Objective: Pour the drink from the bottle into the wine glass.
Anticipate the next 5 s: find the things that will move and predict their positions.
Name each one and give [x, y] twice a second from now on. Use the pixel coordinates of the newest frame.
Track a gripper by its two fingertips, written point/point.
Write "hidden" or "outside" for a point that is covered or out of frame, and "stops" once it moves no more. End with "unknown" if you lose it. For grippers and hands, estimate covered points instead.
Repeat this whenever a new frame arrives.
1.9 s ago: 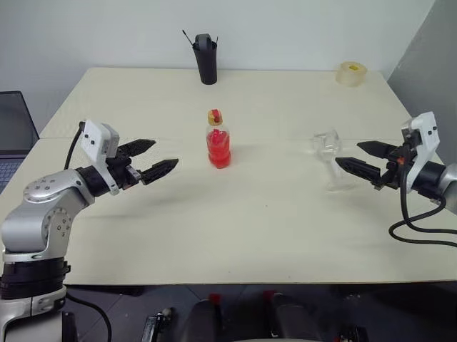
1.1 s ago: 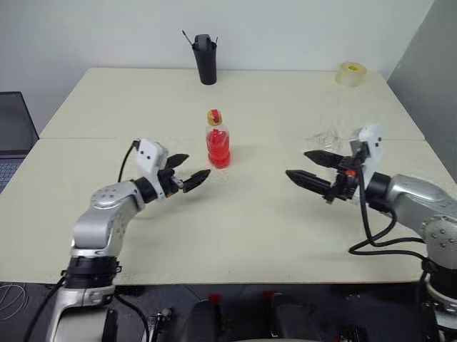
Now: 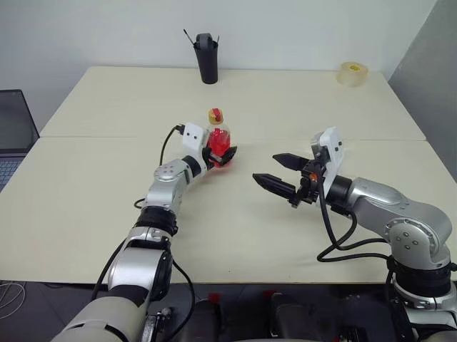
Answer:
plastic bottle of red drink: [218, 142] [223, 146] [228, 150] [242, 163] [251, 175] [251, 174] [254, 175] [257, 180] [260, 177] [264, 173] [264, 171]
yellow and red bottle cap: [216, 115] [221, 119] [226, 124] [243, 135] [256, 147] [255, 146] [258, 147] [261, 152] [264, 150] [270, 146] [270, 144]
left gripper: [214, 135]/[237, 147] [220, 137]/[241, 148] [227, 140]/[246, 149] [244, 154]/[261, 166] [255, 166]/[271, 180] [256, 166]/[273, 178] [257, 166]/[274, 178] [262, 169]/[277, 184] [264, 167]/[279, 181] [269, 164]/[284, 177] [269, 162]/[284, 175]
right gripper: [252, 175]/[272, 156] [265, 167]/[288, 148] [277, 159]/[304, 140] [258, 152]/[287, 136] [243, 150]/[272, 137] [246, 149]/[264, 140] [249, 151]/[262, 141] [258, 158]/[265, 141] [265, 152]/[281, 127] [262, 144]/[292, 135] [261, 143]/[288, 136]

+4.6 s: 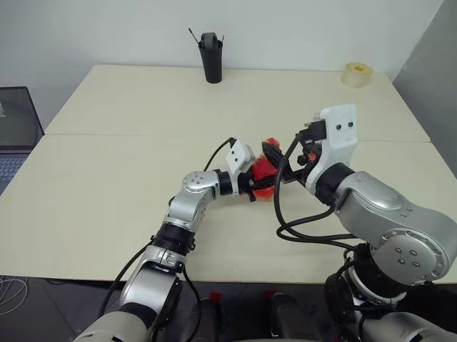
plastic bottle of red drink: [265, 172] [264, 171] [263, 169] [271, 178] [273, 186] [273, 180] [275, 180] [275, 179] [275, 179] [271, 177] [271, 175]
yellow and red bottle cap: [271, 145] [270, 144] [268, 142] [279, 151] [283, 160] [282, 154] [282, 154] [282, 152] [283, 152] [278, 152] [280, 149]
left gripper: [270, 163]/[285, 176] [268, 162]/[283, 175] [267, 160]/[282, 174] [277, 168]/[290, 183] [281, 176]/[291, 193] [281, 171]/[292, 187] [281, 170]/[293, 186] [281, 170]/[293, 185] [281, 170]/[293, 185] [276, 169]/[288, 184] [278, 165]/[290, 180]
right gripper: [262, 143]/[294, 136] [261, 143]/[286, 136] [260, 143]/[278, 136] [274, 156]/[279, 143] [280, 169]/[277, 152] [286, 180]/[276, 147] [282, 156]/[293, 123] [256, 138]/[279, 112] [257, 150]/[280, 130] [296, 167]/[317, 147] [261, 156]/[280, 131]

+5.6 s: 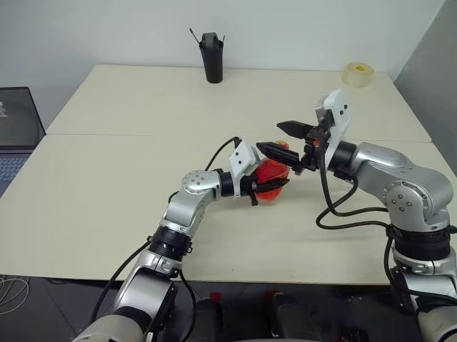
plastic bottle of red drink: [271, 175] [270, 175] [265, 171] [227, 155] [153, 139] [145, 143] [137, 146] stops
yellow and red bottle cap: [281, 148] [283, 150] [312, 241] [372, 337] hidden hidden hidden hidden hidden hidden hidden
left gripper: [278, 165]/[290, 180] [276, 165]/[288, 180] [270, 161]/[282, 176] [226, 145]/[243, 155] [143, 134]/[164, 135] [135, 142]/[160, 143] [127, 149]/[156, 151] [122, 162]/[157, 164] [128, 180]/[164, 181] [173, 177]/[203, 186] [236, 154]/[256, 176]
right gripper: [256, 144]/[276, 125] [286, 160]/[303, 140] [282, 165]/[299, 144] [277, 167]/[296, 145] [240, 198]/[255, 168] [231, 198]/[247, 169] [222, 199]/[238, 170] [221, 199]/[238, 170] [226, 199]/[242, 171] [248, 176]/[269, 156] [299, 116]/[328, 110]

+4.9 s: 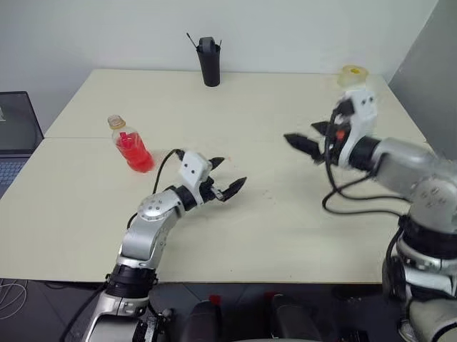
clear wine glass: [333, 154] [333, 154] [333, 154] [335, 154] [338, 153] [328, 132] [251, 135] [215, 151] [217, 159] [228, 163] [239, 167]
left gripper: [225, 158]/[247, 177] [249, 160]/[267, 186] [266, 169]/[281, 198] [265, 173]/[281, 203] [261, 176]/[279, 206] [248, 170]/[267, 199] [194, 158]/[215, 181] [164, 163]/[188, 185] [157, 172]/[180, 192] [163, 170]/[185, 191] [164, 170]/[185, 190]
right gripper: [283, 135]/[311, 125] [312, 134]/[339, 129] [327, 155]/[353, 151] [334, 163]/[354, 159] [338, 166]/[350, 162] [328, 146]/[335, 143] [246, 153]/[256, 149] [212, 167]/[223, 164] [215, 173]/[225, 170] [224, 176]/[235, 174] [229, 182]/[242, 179]

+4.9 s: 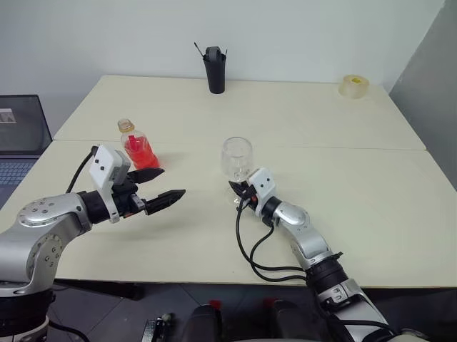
plastic bottle of red drink: [140, 149] [139, 149] [138, 148] [136, 147] [134, 146] [134, 144] [134, 144] [134, 144] [138, 145] [164, 121] [189, 91]
clear wine glass: [238, 168] [242, 165] [242, 164] stops
left gripper: [165, 170]/[186, 190] [160, 171]/[182, 190] [155, 168]/[178, 187] [137, 170]/[165, 181] [122, 162]/[154, 169] [121, 155]/[155, 160] [118, 150]/[153, 152] [119, 138]/[154, 140] [125, 140]/[147, 141] [155, 115]/[175, 120] [181, 86]/[198, 103]
right gripper: [228, 181]/[241, 179] [233, 187]/[246, 180] [237, 198]/[258, 182] [259, 138]/[280, 109] [253, 113]/[273, 79] [233, 127]/[250, 92] [236, 132]/[253, 98] [236, 135]/[252, 101] [241, 124]/[261, 90] [294, 163]/[317, 138] [295, 183]/[321, 158]

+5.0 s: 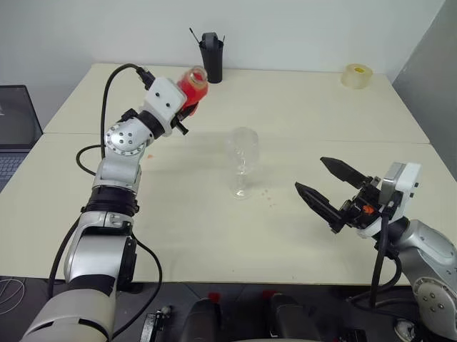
plastic bottle of red drink: [189, 91] [200, 99] [209, 105] [214, 110] [215, 107] [216, 102] [218, 97] [217, 93] stops
left gripper: [181, 86]/[198, 103] [195, 89]/[207, 107] [208, 91]/[215, 112] [221, 95]/[218, 115] [221, 93]/[218, 112] [222, 87]/[218, 106] [224, 82]/[219, 100] [223, 77]/[218, 95] stops
right gripper: [295, 183]/[321, 158] [291, 188]/[317, 159] [289, 191]/[314, 157] [284, 190]/[309, 156] [283, 190]/[309, 156] [287, 199]/[311, 166] [291, 208]/[314, 177] [294, 213]/[317, 183] [297, 217]/[319, 186] [298, 210]/[321, 180] [300, 199]/[324, 168]

